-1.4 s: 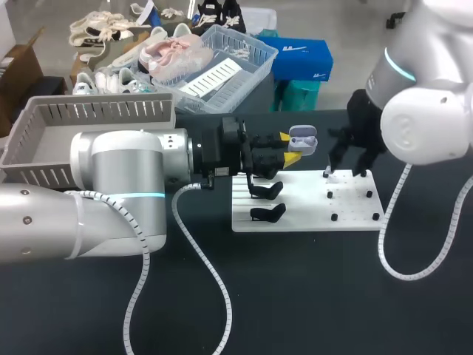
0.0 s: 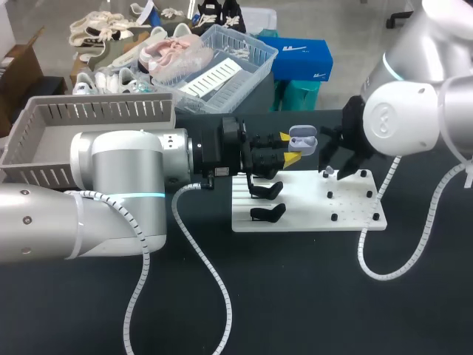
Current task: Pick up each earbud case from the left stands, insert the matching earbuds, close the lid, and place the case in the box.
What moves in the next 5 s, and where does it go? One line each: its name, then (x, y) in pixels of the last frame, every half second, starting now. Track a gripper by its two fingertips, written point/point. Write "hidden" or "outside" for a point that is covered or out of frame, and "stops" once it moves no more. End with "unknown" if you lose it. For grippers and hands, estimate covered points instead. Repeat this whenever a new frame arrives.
lavender earbud: (328, 171) (328, 171) (328, 171) (328, 171) (329, 171) (330, 171) (334, 172) (342, 181) (336, 201) (320, 185) (312, 157)
robot's right gripper: (322, 171)/(338, 177) (322, 172)/(336, 178) (322, 173)/(332, 178) (323, 173)/(334, 178) (326, 175)/(332, 178) (327, 172)/(333, 174) (333, 172)/(339, 175) (339, 184)/(346, 187) (333, 203)/(340, 206) (315, 193)/(323, 194) (305, 164)/(314, 164)

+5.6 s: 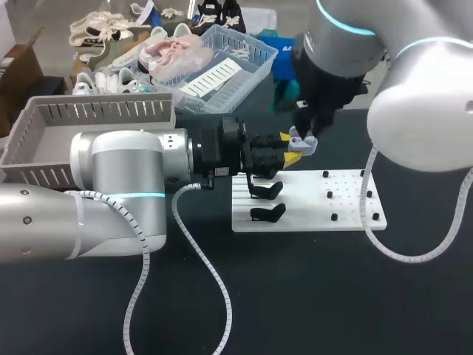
lavender earbud: (308, 136) (312, 132) (308, 137) (302, 140) (300, 141) stops
robot's right gripper: (306, 135)/(314, 133) (311, 130)/(318, 128) (308, 133)/(315, 131) (301, 139)/(308, 137) (298, 138)/(304, 136) (299, 138)/(305, 135) (300, 141)/(306, 139) stops

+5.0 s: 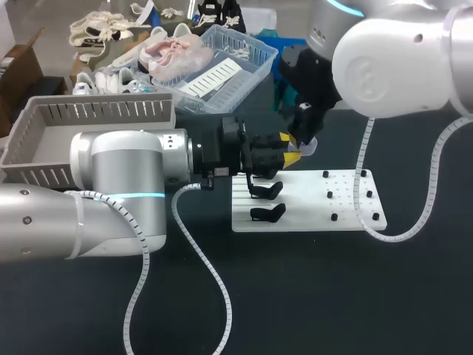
lavender earbud case: (303, 141) (303, 141) (303, 141) (303, 141) (303, 141) (303, 141) (303, 142) (304, 142) (303, 144) (290, 137) (254, 122)
robot's left gripper: (297, 143)/(300, 154) (298, 143)/(300, 154) (297, 143)/(299, 154) (297, 143)/(300, 154) (298, 143)/(300, 154) (298, 143)/(300, 154) (298, 143)/(300, 154) (298, 143)/(300, 154) (298, 143)/(300, 154) (293, 140)/(296, 151) (251, 119)/(254, 130)
robot's right gripper: (298, 144)/(304, 141) (296, 143)/(305, 139) (295, 143)/(304, 139) (295, 142)/(304, 138) (294, 140)/(305, 136) (297, 125)/(309, 120) (303, 117)/(315, 113) (300, 123)/(312, 120) (303, 130)/(315, 126) (302, 127)/(316, 124) (308, 133)/(322, 131)

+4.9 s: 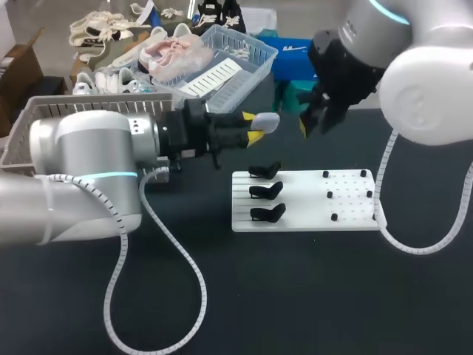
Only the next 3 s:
lavender earbud case: (265, 124) (214, 118) (163, 118) (143, 123) (143, 135) (153, 150) (154, 151)
robot's left gripper: (261, 122)/(264, 133) (210, 117)/(213, 127) (157, 117)/(161, 127) (133, 124)/(139, 133) (128, 129)/(134, 137) (131, 121)/(146, 140) (150, 105)/(168, 136)
robot's right gripper: (308, 133)/(322, 130) (310, 139)/(324, 136) (308, 136)/(324, 133) (310, 141)/(326, 138) (311, 147)/(326, 144) stops

